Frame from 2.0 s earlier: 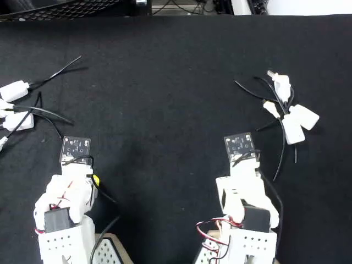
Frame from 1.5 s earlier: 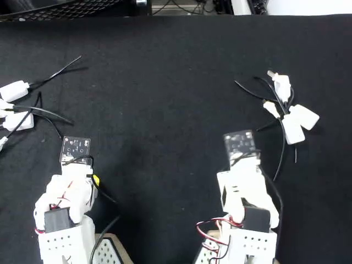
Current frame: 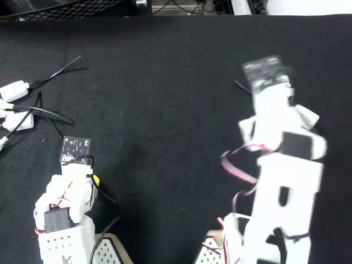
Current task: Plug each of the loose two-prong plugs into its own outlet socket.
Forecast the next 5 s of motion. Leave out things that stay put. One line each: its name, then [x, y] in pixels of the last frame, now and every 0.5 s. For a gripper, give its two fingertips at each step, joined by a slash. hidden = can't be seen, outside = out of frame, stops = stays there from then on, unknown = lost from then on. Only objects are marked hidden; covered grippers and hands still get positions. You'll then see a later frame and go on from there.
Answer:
right gripper: [264, 109]/[270, 108] [290, 115]/[299, 117] [288, 119]/[303, 123] [286, 124]/[304, 129] [285, 125]/[303, 130] [285, 127]/[303, 130] [282, 126]/[299, 128] [279, 124]/[295, 124] [278, 121]/[294, 121] [274, 112]/[290, 112] [243, 105]/[259, 104]

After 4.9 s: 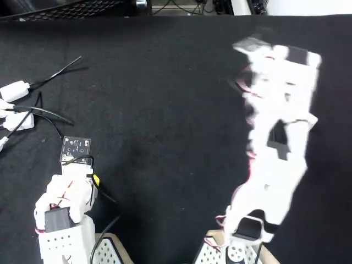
white outlet socket with black cord: hidden hidden hidden hidden hidden hidden hidden [151, 141] [156, 134] [158, 131] [159, 127]
right gripper: [260, 101]/[277, 102] [175, 120]/[188, 109] [152, 139]/[163, 126] [134, 154]/[143, 139] [136, 154]/[145, 139] [136, 154]/[145, 140] [135, 153]/[144, 139] [147, 148]/[155, 134] [149, 140]/[162, 122] [192, 117]/[208, 107] [235, 95]/[255, 92]

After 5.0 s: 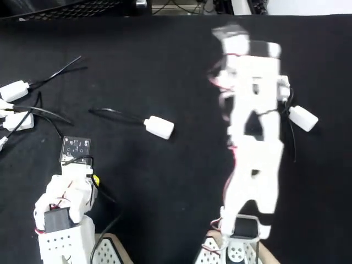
left gripper: [78, 168]/[95, 175] [78, 168]/[95, 175] [78, 168]/[95, 175] [78, 168]/[95, 175] [74, 161]/[92, 165] [69, 153]/[89, 155] [67, 144]/[88, 145] [69, 135]/[91, 136] [89, 123]/[111, 126] [109, 111]/[131, 116] [114, 113]/[136, 118]
right gripper: [235, 95]/[255, 92] [257, 104]/[275, 107] [260, 109]/[274, 112] [261, 109]/[269, 111] [248, 105]/[256, 105] [227, 102]/[235, 101] [177, 105]/[185, 102] [137, 106]/[143, 101] [129, 97]/[136, 93] [122, 89]/[129, 85] [119, 86]/[126, 83]

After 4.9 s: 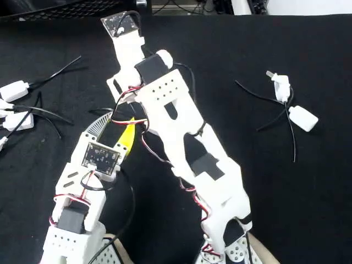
left gripper: [112, 111]/[134, 117] [122, 119]/[143, 124] [119, 119]/[140, 124] [107, 115]/[128, 119] [94, 111]/[116, 113] [82, 108]/[105, 107] [93, 108]/[115, 109] [104, 109]/[126, 110] [114, 109]/[137, 112] [101, 107]/[123, 109] [87, 114]/[107, 114]
right gripper: [122, 89]/[129, 85] [110, 75]/[118, 72] [106, 75]/[114, 71] [115, 88]/[122, 84] [123, 101]/[130, 96] [132, 114]/[139, 109] [134, 116]/[141, 111] [136, 118]/[143, 113] [139, 120]/[145, 115] [148, 126]/[154, 120] [159, 145]/[165, 139]

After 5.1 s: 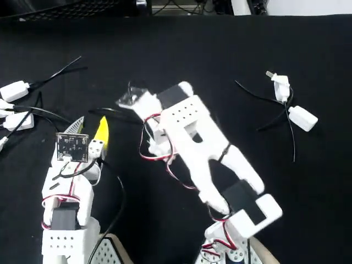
left gripper: [84, 116]/[105, 116] [82, 116]/[103, 116] [81, 117]/[101, 116] [82, 122]/[102, 121] [82, 122]/[102, 121] [83, 121]/[103, 120] [87, 115]/[108, 115] [98, 110]/[118, 111] [107, 115]/[128, 119] [117, 122]/[136, 128] [106, 120]/[126, 123]
right gripper: [161, 149]/[167, 144] [160, 151]/[166, 145] [159, 153]/[165, 147] [157, 156]/[163, 150] [160, 156]/[166, 150] [159, 154]/[165, 148] [144, 145]/[150, 139] [131, 129]/[137, 124] [139, 136]/[145, 131] stops

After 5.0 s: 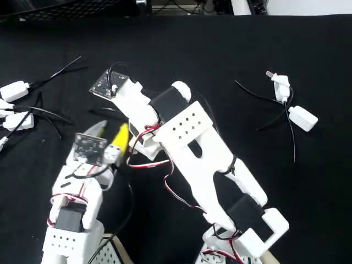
white two-prong plug with black cord: hidden hidden [148, 152] hidden hidden [157, 146] hidden hidden hidden hidden hidden
left gripper: [106, 120]/[126, 123] [84, 126]/[104, 125] [70, 129]/[91, 127] [70, 129]/[91, 127] [70, 129]/[91, 127] [70, 129]/[91, 127] [70, 129]/[91, 127] [70, 129]/[91, 127] [85, 120]/[105, 120] [101, 113]/[122, 115] [109, 117]/[130, 122]
right gripper: [140, 135]/[146, 130] [148, 145]/[155, 140] [148, 150]/[155, 146] [140, 149]/[147, 143] [144, 151]/[151, 145] [153, 149]/[160, 143] [151, 146]/[158, 140] [146, 143]/[152, 137] [136, 123]/[143, 117] [135, 119]/[142, 114] [133, 120]/[140, 114]

